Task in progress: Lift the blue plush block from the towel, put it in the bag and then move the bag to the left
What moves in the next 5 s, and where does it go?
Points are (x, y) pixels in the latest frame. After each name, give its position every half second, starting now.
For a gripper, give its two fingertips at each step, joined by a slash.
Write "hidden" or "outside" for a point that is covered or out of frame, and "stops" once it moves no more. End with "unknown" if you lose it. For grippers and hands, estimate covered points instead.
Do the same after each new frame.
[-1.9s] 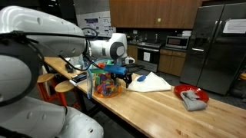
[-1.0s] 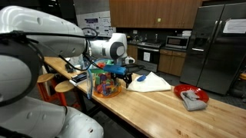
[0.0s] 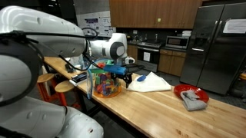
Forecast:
gripper: (127, 88)/(116, 85) (127, 88)/(116, 85) (127, 88)/(116, 85) (128, 86)/(117, 83) (132, 78)/(122, 76) (138, 74)/(129, 73) (138, 74)/(129, 73) (138, 73)/(130, 72) (142, 67)/(134, 65) stops

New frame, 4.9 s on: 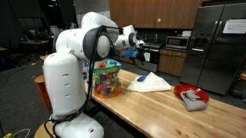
gripper: (143, 65)/(135, 64) (145, 64)/(137, 63) (145, 64)/(137, 63) (144, 67)/(137, 65) (144, 76)/(137, 74) (143, 79)/(137, 77) (145, 80)/(139, 77) (145, 80)/(139, 77) (144, 80)/(139, 77) (144, 79)/(140, 77) (144, 78)/(141, 76)

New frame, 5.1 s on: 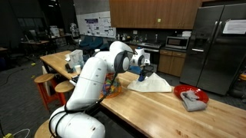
blue plush block: (141, 78) (141, 75) (141, 71) (141, 67) (140, 65) (137, 62) (132, 58) (126, 55) (118, 55) (109, 56) (102, 57)
gripper: (144, 78)/(141, 76) (144, 75)/(141, 73) (144, 70)/(141, 69) (145, 66)/(141, 65) (144, 63)/(140, 62) (140, 62)/(136, 61) (135, 57)/(132, 57) (128, 53)/(125, 53) (118, 54)/(115, 53) (111, 55)/(107, 55) (106, 57)/(102, 55)

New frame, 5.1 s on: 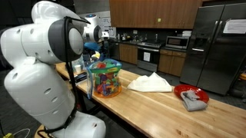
blue plush block: (102, 57) (101, 59) (107, 62) stops
gripper: (105, 57)/(102, 55) (105, 59)/(102, 58) (108, 61)/(102, 58) (113, 61)/(106, 57) (122, 61)/(115, 57) (136, 63)/(129, 58) (145, 69)/(137, 64) (146, 75)/(138, 69) (145, 77)/(136, 72) (144, 78)/(135, 74) (142, 79)/(134, 75)

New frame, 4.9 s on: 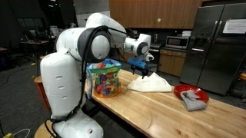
blue plush block: (107, 62) (107, 62) (107, 62) (105, 62) (101, 62) (99, 62) (99, 62) (99, 62) (98, 62) (96, 61) (93, 61)
clear bag of colorful toy blocks: (106, 79) (106, 79) (105, 79) (104, 79) (101, 78) (99, 78) (99, 78) (99, 78) (98, 78) (96, 77) (93, 76)
gripper: (143, 79)/(134, 75) (141, 78)/(133, 74) (133, 80)/(125, 76) (127, 81)/(120, 77) (122, 80)/(115, 77) (120, 79)/(114, 76) (123, 81)/(117, 78) (120, 83)/(115, 79) (119, 83)/(113, 79) (116, 81)/(110, 77) (113, 78)/(107, 74)

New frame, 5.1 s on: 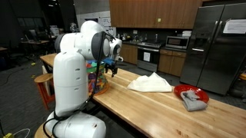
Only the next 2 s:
gripper: (112, 77)/(107, 74) (112, 76)/(107, 72) (119, 74)/(114, 70) (128, 75)/(124, 71) (136, 77)/(131, 72)

